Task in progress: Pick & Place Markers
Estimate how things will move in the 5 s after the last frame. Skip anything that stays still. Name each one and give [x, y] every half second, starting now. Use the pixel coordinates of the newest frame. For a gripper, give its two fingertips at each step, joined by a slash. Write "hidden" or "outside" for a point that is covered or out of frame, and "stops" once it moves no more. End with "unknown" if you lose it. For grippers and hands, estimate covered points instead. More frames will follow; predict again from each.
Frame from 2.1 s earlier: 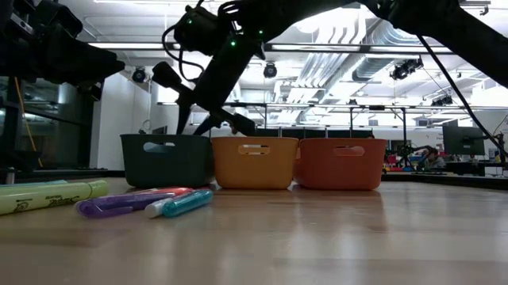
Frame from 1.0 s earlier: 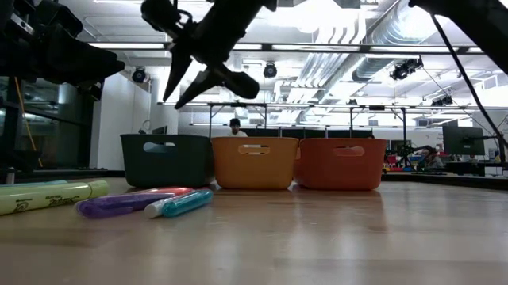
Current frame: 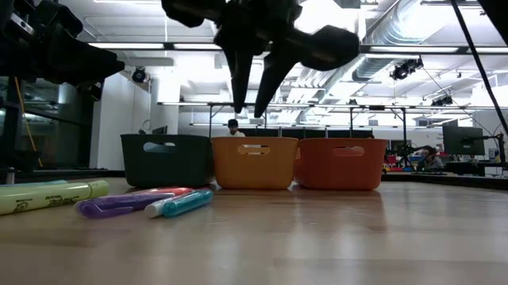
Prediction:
teal highlighter: [188, 203] [188, 203] [203, 203] [217, 203] [232, 203] [242, 203] [246, 203] [253, 203] [252, 202] [252, 202] [271, 192]
robot's right gripper: [240, 109]/[255, 113] [238, 150]/[256, 153] [198, 162]/[249, 172] [189, 180]/[242, 191] [195, 199]/[249, 206] [240, 209]/[291, 208] [246, 246]/[282, 242] [259, 243]/[271, 241] [264, 243]/[268, 242] [263, 240]/[267, 239] [279, 196]/[282, 196]

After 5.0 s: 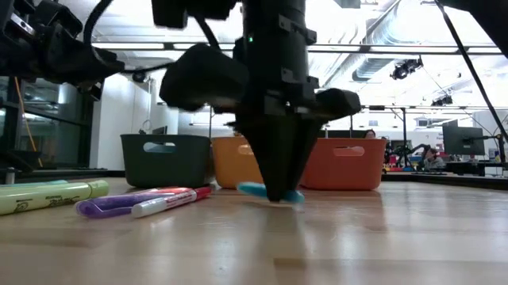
teal highlighter: [271, 192] [286, 120] [313, 73] [359, 96] [348, 128] hidden hidden hidden hidden hidden hidden
robot's right gripper: [279, 196]/[282, 196] [281, 119]/[284, 120] [321, 69]/[323, 69] [375, 101]/[377, 101] [349, 129]/[351, 129] [327, 162]/[329, 162] [324, 167]/[332, 169] [319, 155]/[326, 157] [304, 112]/[309, 115] [294, 77]/[296, 82] [280, 89]/[289, 98]

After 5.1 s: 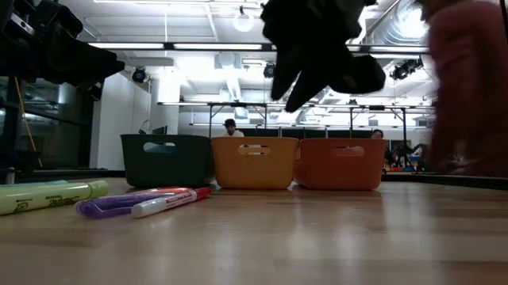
red and white marker: [171, 202] [171, 202] [171, 202] [171, 202] [171, 202] [171, 202] [195, 203] [215, 204] [225, 205] [246, 207] [257, 208]
robot's right gripper: [273, 97]/[284, 107] [231, 123]/[246, 131] [184, 146]/[201, 152] [179, 152]/[216, 164] [182, 164]/[223, 175] [178, 188]/[220, 199] [197, 203]/[241, 209] [215, 210]/[261, 215] [234, 219]/[270, 221] [250, 237]/[267, 237] [254, 238]/[260, 238]

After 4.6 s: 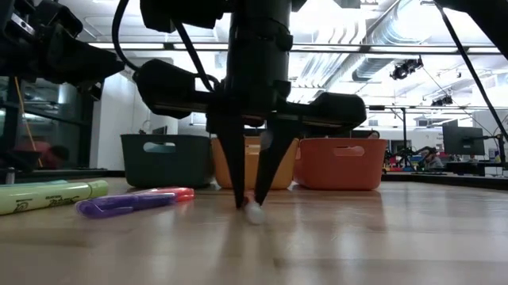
red and white marker: [252, 207] [259, 208] [248, 201] [219, 158] [191, 115] [177, 104] [194, 127] hidden hidden hidden hidden
robot's right gripper: [253, 237]/[267, 237] [252, 238]/[258, 238] [228, 197]/[232, 197] [211, 141]/[214, 142] [180, 101]/[182, 102] [171, 98]/[173, 99] [189, 117]/[191, 118] [185, 147]/[187, 148] [177, 146]/[186, 151] [176, 120]/[188, 128] [206, 95]/[215, 101]

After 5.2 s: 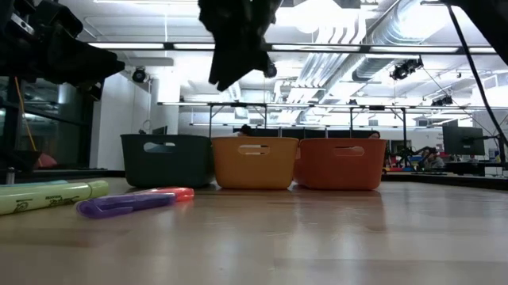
purple highlighter: [125, 205] [125, 205] [125, 205] [125, 205] [125, 205] [124, 204] [126, 201] [133, 200] [133, 200] [131, 200] [137, 189]
dark red and white marker: [121, 199] [121, 199] [121, 199] [121, 199] [121, 199] [116, 199] [103, 198] [94, 198] stops
robot's right gripper: [210, 81]/[217, 87] [229, 70]/[219, 79] [187, 80]/[177, 82] [160, 143]/[144, 134] [166, 179]/[147, 169] [172, 183]/[150, 173] [167, 199]/[145, 188] [165, 199]/[150, 194] [153, 212]/[151, 210] [152, 220]/[152, 217] [165, 226]/[165, 225]

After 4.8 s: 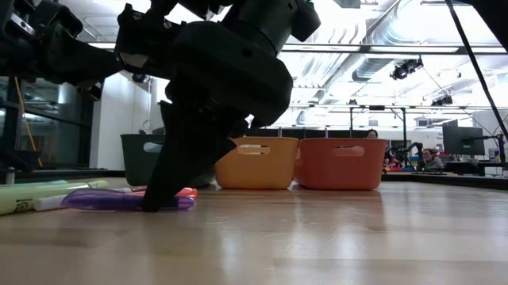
purple highlighter: [128, 200] [151, 173] [174, 145] [197, 117] [250, 105] [296, 100] [316, 123] [337, 146] hidden hidden hidden
robot's right gripper: [159, 222]/[160, 221] [163, 228]/[163, 226] [164, 199]/[164, 198] [207, 116]/[208, 117] [250, 88]/[251, 88] [310, 98]/[311, 99] [339, 117]/[341, 118] [329, 149]/[331, 149] [327, 161]/[331, 162] [324, 161]/[335, 163] [318, 150]/[333, 154]

